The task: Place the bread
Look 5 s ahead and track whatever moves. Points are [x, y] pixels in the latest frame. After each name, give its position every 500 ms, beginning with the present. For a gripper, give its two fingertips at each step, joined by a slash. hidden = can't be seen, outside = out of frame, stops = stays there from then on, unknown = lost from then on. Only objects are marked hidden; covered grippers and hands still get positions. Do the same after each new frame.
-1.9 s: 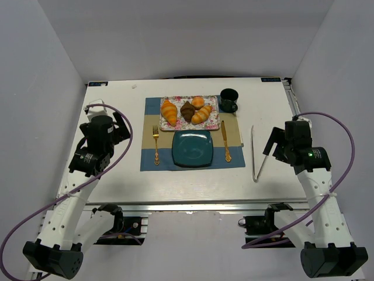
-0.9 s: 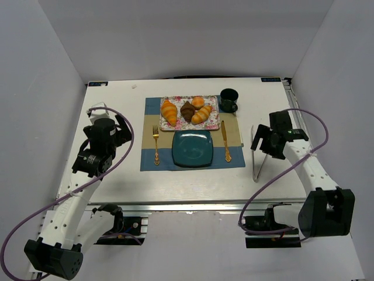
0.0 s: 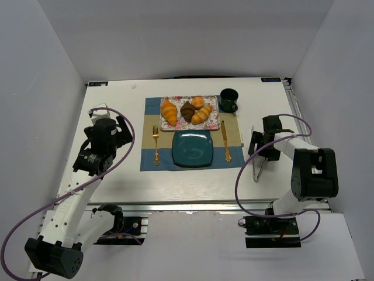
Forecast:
metal tongs: [261, 153] [262, 153] [267, 131] [251, 122] [219, 120] [210, 116] [207, 117] [206, 118] [209, 117] [205, 137] [201, 149]
striped oval bread roll: [202, 115] [202, 115] [202, 115] [202, 115] [202, 115] [202, 115] [201, 116] [201, 116] [201, 113] [189, 134] [185, 146]
robot's right gripper: [252, 155]/[268, 159] [256, 155]/[266, 158] [265, 134]/[277, 139] [245, 125]/[256, 128] [212, 122]/[222, 127] [203, 117]/[212, 124] [200, 121]/[209, 127] [202, 123]/[207, 126] [205, 117]/[209, 119] [203, 141]/[208, 141] [197, 154]/[202, 154]

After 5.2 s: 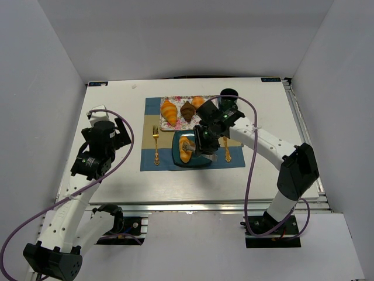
metal tongs: [199, 152] [196, 144] [191, 132] [181, 122] [179, 123] [180, 123] [191, 128] [216, 147] [216, 156] [214, 161] [212, 155]
large golden croissant: [169, 112] [169, 112] [169, 112] [169, 112] [169, 112] [169, 112] [179, 117] [203, 132] [204, 141] [202, 144] [202, 145]
robot's right gripper: [196, 155]/[202, 154] [193, 152]/[204, 151] [186, 131]/[198, 130] [178, 127]/[189, 124] [177, 129]/[187, 126] [179, 129]/[185, 127] [185, 118]/[190, 117] [212, 150]/[218, 150] [213, 159]/[219, 159] [210, 163]/[219, 162] [208, 158]/[220, 158]

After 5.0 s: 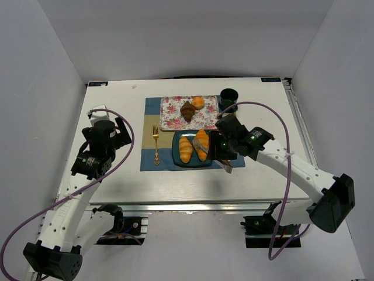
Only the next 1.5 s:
metal tongs: [212, 155] [248, 152] [267, 156] [264, 158]
robot's right gripper: [208, 157]/[220, 157] [236, 148]/[249, 150] [265, 160]/[277, 165] [258, 160]/[270, 165]

